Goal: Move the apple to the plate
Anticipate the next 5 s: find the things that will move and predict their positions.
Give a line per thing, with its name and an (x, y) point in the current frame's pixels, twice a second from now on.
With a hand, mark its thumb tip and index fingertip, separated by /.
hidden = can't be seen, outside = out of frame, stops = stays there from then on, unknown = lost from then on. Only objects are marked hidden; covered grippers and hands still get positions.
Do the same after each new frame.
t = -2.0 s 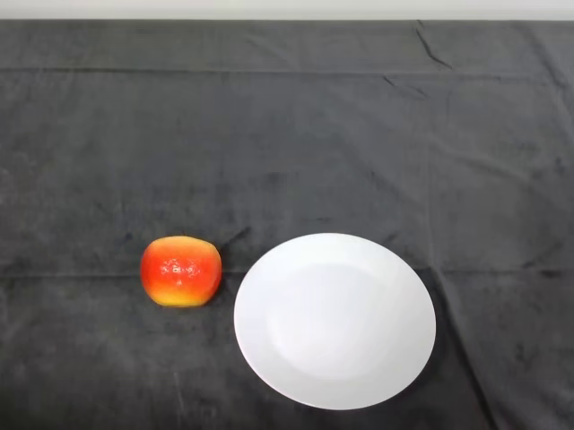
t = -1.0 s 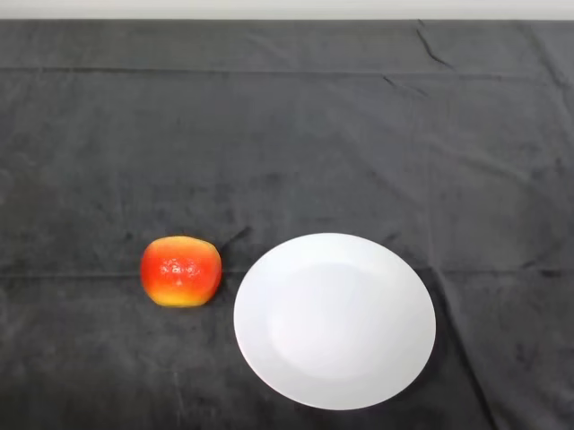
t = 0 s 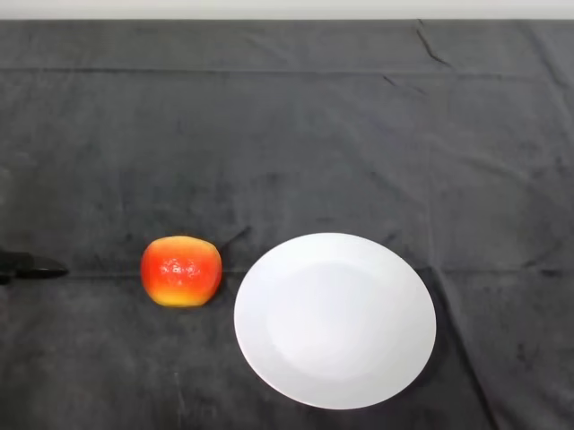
red and yellow apple: (181, 271) (181, 271) (181, 271) (180, 270) (177, 237) (233, 241) (275, 247) (329, 265) (346, 262) (350, 254) (358, 269)
black robot hand: (67, 271)/(0, 103) (126, 294)/(44, 115) (186, 328)/(132, 152) (205, 312)/(197, 218) (203, 280)/(200, 194) (253, 284)/(255, 196) (288, 293)/(305, 207) (333, 314)/(365, 230) (343, 313)/(386, 234) (330, 326)/(375, 175) (283, 303)/(320, 139)

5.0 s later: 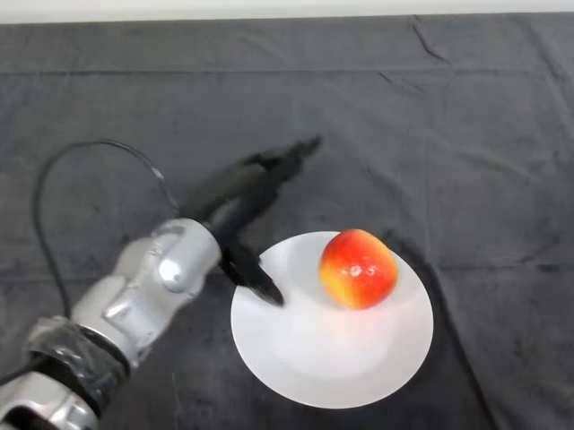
black robot hand: (283, 303)/(320, 139) (213, 225)/(187, 34) (87, 176)/(9, 0) outside outside outside outside outside outside outside outside

